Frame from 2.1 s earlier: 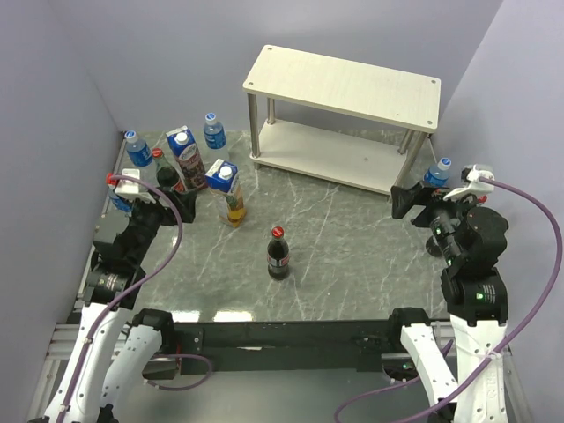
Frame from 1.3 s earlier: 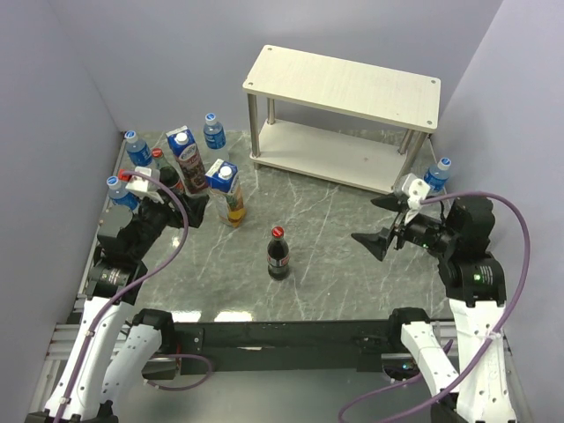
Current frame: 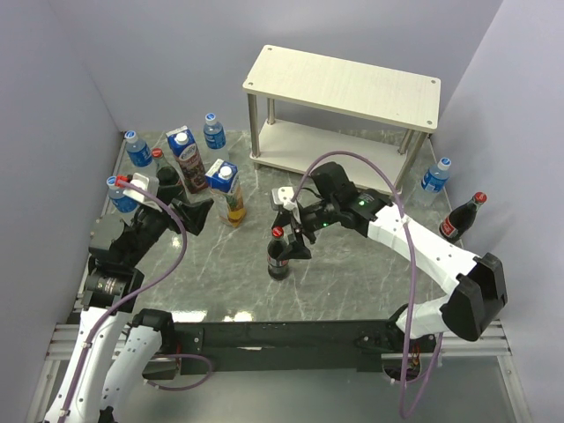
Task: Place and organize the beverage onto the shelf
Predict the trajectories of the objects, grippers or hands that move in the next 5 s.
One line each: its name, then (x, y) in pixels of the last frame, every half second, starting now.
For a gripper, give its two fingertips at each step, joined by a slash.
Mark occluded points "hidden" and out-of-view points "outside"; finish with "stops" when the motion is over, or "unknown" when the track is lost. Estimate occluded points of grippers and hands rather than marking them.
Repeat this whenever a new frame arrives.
glass Coca-Cola bottle: (278, 255) (278, 256) (282, 252) (296, 230) (308, 212) (312, 212) (314, 214) (317, 212) (314, 215) (304, 218) (288, 197)
robot's left gripper: (183, 187)/(212, 199) (183, 187)/(212, 200) (192, 189)/(218, 203) (216, 194)/(235, 212) (267, 208)/(283, 228) (299, 211)/(321, 232) (300, 213)/(323, 235) (305, 214)/(322, 229) (303, 218)/(319, 233) (297, 226)/(312, 241) (279, 200)/(297, 212)
robot's right gripper: (277, 259)/(272, 230) (271, 253)/(267, 237) (272, 242)/(271, 232) (286, 212)/(291, 204) (302, 187)/(309, 182) (309, 187)/(316, 182) (310, 188)/(317, 183) (312, 187)/(320, 182) (308, 189)/(321, 179) (317, 182)/(335, 167) (345, 190)/(365, 175)

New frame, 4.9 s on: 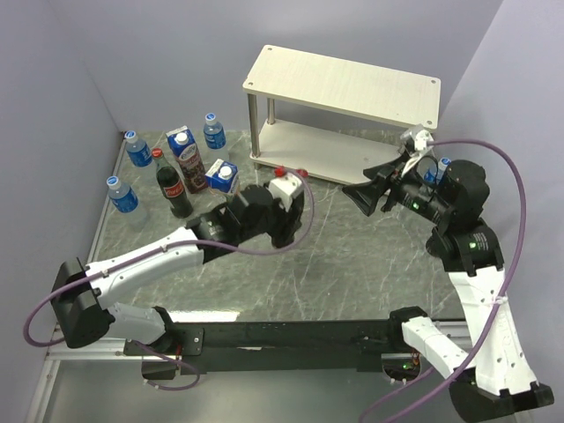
glass Coca-Cola bottle: (290, 211) (274, 107) (283, 81) (277, 57) (284, 56) (282, 65) (267, 95) (290, 122) (296, 128) (304, 133) (307, 143)
robot's left gripper: (283, 209)/(300, 223) (268, 108)/(290, 118) (276, 83)/(297, 93) (268, 58)/(291, 67) (277, 55)/(299, 65) (276, 65)/(298, 74) (268, 98)/(285, 107) (289, 127)/(306, 135) (301, 136)/(318, 145) (305, 137)/(322, 146) (307, 144)/(324, 153)
robot's right gripper: (344, 186)/(363, 171) (342, 217)/(358, 201) (339, 224)/(353, 205) (338, 225)/(352, 207) (337, 231)/(349, 210) (337, 235)/(347, 211) (320, 195)/(329, 163) (293, 175)/(308, 147) (288, 163)/(310, 140) (290, 162)/(307, 145) (294, 170)/(310, 153)

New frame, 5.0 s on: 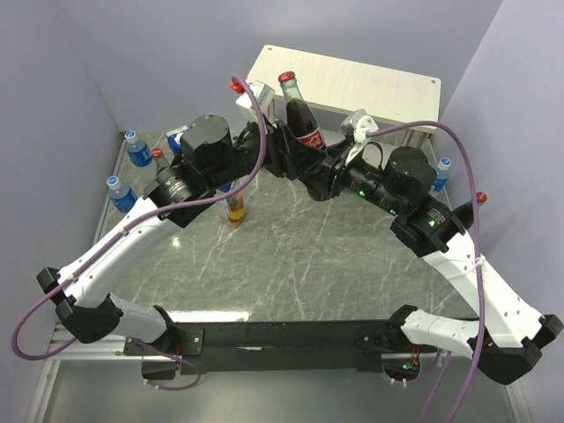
glass Coca-Cola bottle: (307, 141) (308, 167) (306, 176) (309, 173) (310, 173) (311, 176) (311, 179) (305, 195) stops
robot's left gripper: (307, 144)/(324, 152) (301, 126)/(317, 139) (307, 140)/(324, 152) (297, 145)/(315, 160) (277, 141)/(304, 148) (289, 129)/(311, 130) (306, 130)/(314, 131) (307, 148)/(314, 150) (307, 151)/(314, 154) stops
robot's right gripper: (294, 169)/(310, 152) (292, 194)/(305, 178) (296, 199)/(306, 187) (296, 194)/(303, 186) (298, 199)/(304, 191) (299, 203)/(305, 193) (299, 206)/(305, 193) (295, 202)/(304, 185) (286, 196)/(295, 180) stops

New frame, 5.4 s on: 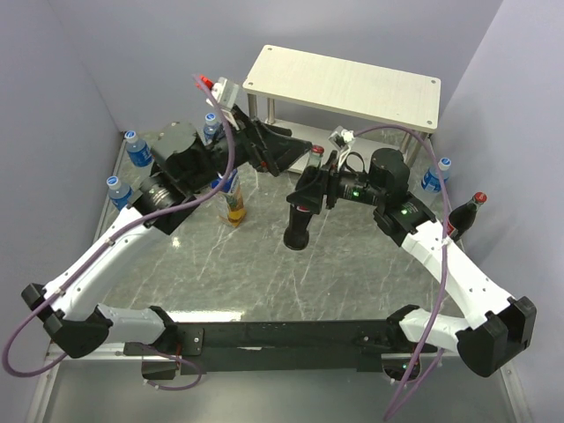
glass Coca-Cola bottle: (305, 201) (311, 160) (312, 90) (306, 63) (308, 53) (318, 50) (329, 48) (359, 51) (377, 55) stops
robot's left gripper: (291, 133)/(311, 144) (253, 143)/(279, 158) (215, 178)/(247, 191) (197, 198)/(231, 210) (197, 200)/(230, 213) (196, 202)/(229, 214) (196, 202)/(229, 214) (198, 203)/(230, 215) stops
robot's right gripper: (287, 196)/(296, 185) (304, 175)/(316, 162) (295, 89)/(313, 75) (283, 51)/(304, 40) (289, 45)/(310, 34) (308, 36)/(330, 28) (314, 34)/(336, 28) (339, 40)/(361, 34) (366, 39)/(388, 36) (364, 47)/(386, 43) (362, 48)/(383, 44)

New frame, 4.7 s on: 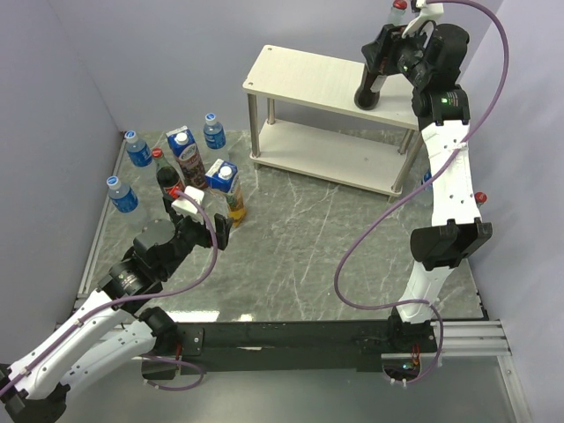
robot's left gripper: (200, 205)/(232, 218) (200, 205)/(232, 218) (201, 205)/(233, 218) (201, 205)/(233, 218) (201, 205)/(233, 218) (201, 205)/(233, 218) (200, 204)/(232, 218) (199, 205)/(231, 218) (188, 193)/(222, 197) (145, 175)/(176, 162) (147, 170)/(174, 162)
robot's right gripper: (364, 47)/(385, 43) (360, 49)/(381, 43) (360, 49)/(381, 43) (358, 49)/(380, 43) (357, 39)/(384, 31) (360, 32)/(391, 21) (374, 24)/(410, 8) (387, 112)/(422, 91) (342, 231)/(353, 217) stops

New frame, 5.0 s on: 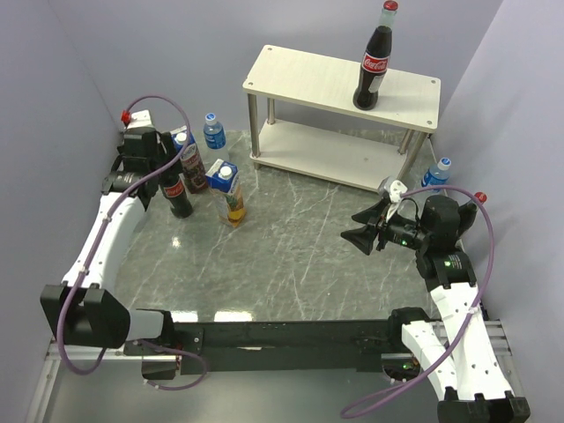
glass Coca-Cola bottle: (172, 186) (171, 186) (170, 195) (175, 219) (207, 241) (243, 237) (272, 217) (281, 206) (282, 208) (294, 219) (325, 209)
robot's left gripper: (148, 170)/(174, 163) (151, 160)/(170, 157) (157, 158)/(167, 156) (159, 191)/(170, 190) (194, 211)/(203, 213) (233, 195)/(241, 199) (271, 176)/(280, 179) (277, 164)/(286, 167) (277, 163)/(286, 166) (269, 141)/(294, 149) (248, 157)/(277, 170)
robot's right gripper: (341, 233)/(351, 217) (341, 233)/(351, 217) (340, 233)/(350, 217) (337, 241)/(345, 221) (310, 271)/(310, 243) (281, 255)/(286, 225) (272, 228)/(287, 201) (265, 213)/(284, 187) (264, 209)/(279, 189) (273, 226)/(286, 207) (304, 213)/(319, 197)

